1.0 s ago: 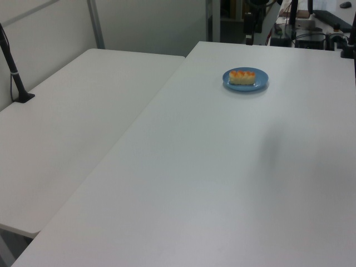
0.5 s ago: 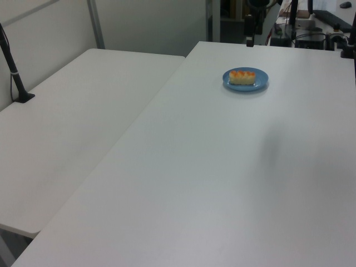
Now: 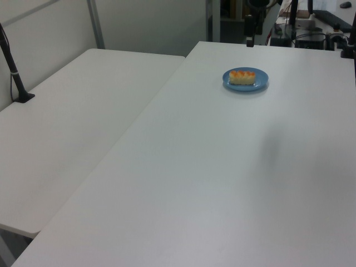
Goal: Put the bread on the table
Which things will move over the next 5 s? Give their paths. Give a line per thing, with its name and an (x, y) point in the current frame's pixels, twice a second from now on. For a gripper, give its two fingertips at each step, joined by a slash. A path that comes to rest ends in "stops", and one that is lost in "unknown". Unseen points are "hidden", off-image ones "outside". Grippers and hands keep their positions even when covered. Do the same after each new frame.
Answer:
toy bread loaf: (243, 77) (243, 77) (243, 77) (243, 77) (243, 77) (239, 71) (228, 75) (218, 100) (213, 131) (215, 152) (216, 154)
gripper: (258, 35)/(251, 47) (254, 39)/(245, 50) (248, 60)/(242, 72) (247, 68)/(242, 80) (246, 72)/(241, 82) (240, 71)/(238, 75) (227, 72)/(224, 76) (220, 99)/(216, 104) (214, 131)/(211, 138) (217, 145)/(212, 159) (225, 74)/(217, 90)

